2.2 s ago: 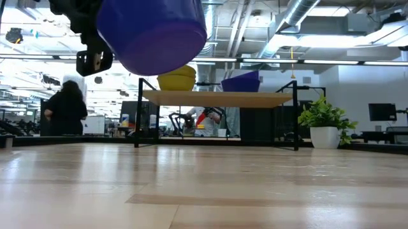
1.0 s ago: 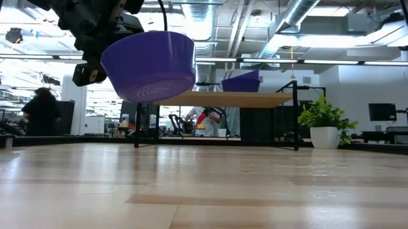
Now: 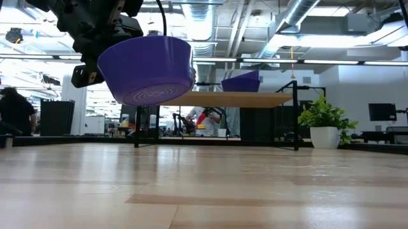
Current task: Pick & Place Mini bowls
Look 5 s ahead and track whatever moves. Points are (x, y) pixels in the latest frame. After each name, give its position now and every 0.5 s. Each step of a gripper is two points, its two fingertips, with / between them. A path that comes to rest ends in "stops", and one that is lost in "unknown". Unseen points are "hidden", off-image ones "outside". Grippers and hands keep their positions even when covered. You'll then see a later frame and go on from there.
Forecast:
purple mini bowl: (146, 70) (146, 70) (145, 71) (137, 91) (143, 83) (151, 68) (159, 52) (164, 50) (173, 51) (197, 61) (219, 62)
robot's left gripper: (136, 81)/(136, 81) (136, 81)/(136, 81) (135, 81)/(135, 81) (130, 97)/(130, 97) (136, 93)/(136, 93) (146, 76)/(146, 76) (150, 68)/(150, 68) (151, 65)/(151, 65) (152, 71)/(155, 56) (152, 69)/(157, 47) (143, 20)/outside
robot's right gripper: outside outside outside outside outside/(213, 3) (199, 18)/(189, 20) (202, 33)/(192, 35) (205, 39)/(205, 39) (204, 34)/(204, 35) (243, 52)/(243, 52) (253, 47)/(253, 47)

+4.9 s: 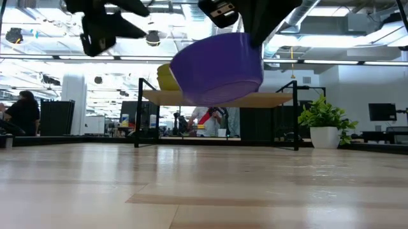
purple mini bowl: (217, 69) (224, 33) (230, 4) (237, 1) (241, 7) (241, 12) (246, 32) (246, 55) (241, 72) stops
robot's left gripper: (147, 29)/(147, 9) (130, 1)/outside outside outside outside outside outside outside outside stops
robot's right gripper: (251, 50)/(251, 50) (252, 21)/(252, 21) outside outside outside outside (249, 21)/(249, 21) (247, 45)/(247, 45) (244, 68)/(244, 68) stops

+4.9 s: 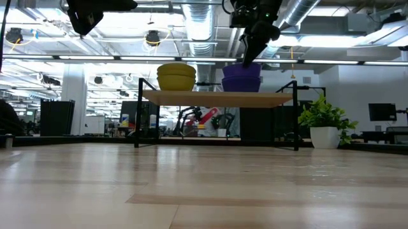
purple mini bowl: (242, 73) (242, 78) (242, 82) stops
robot's right gripper: (244, 67)/(244, 67) (243, 66)/(242, 66) (237, 53)/(237, 53) (247, 53)/(248, 54) outside outside outside outside (362, 5)/(352, 13) (358, 27)/(349, 35) (362, 54)/(354, 63)

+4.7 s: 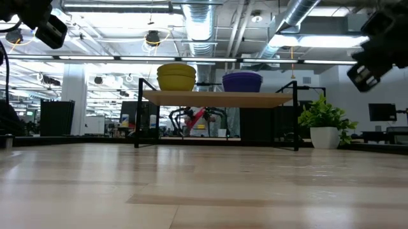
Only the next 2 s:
robot's right gripper: (361, 47)/(353, 55) (362, 56)/(355, 64) stops

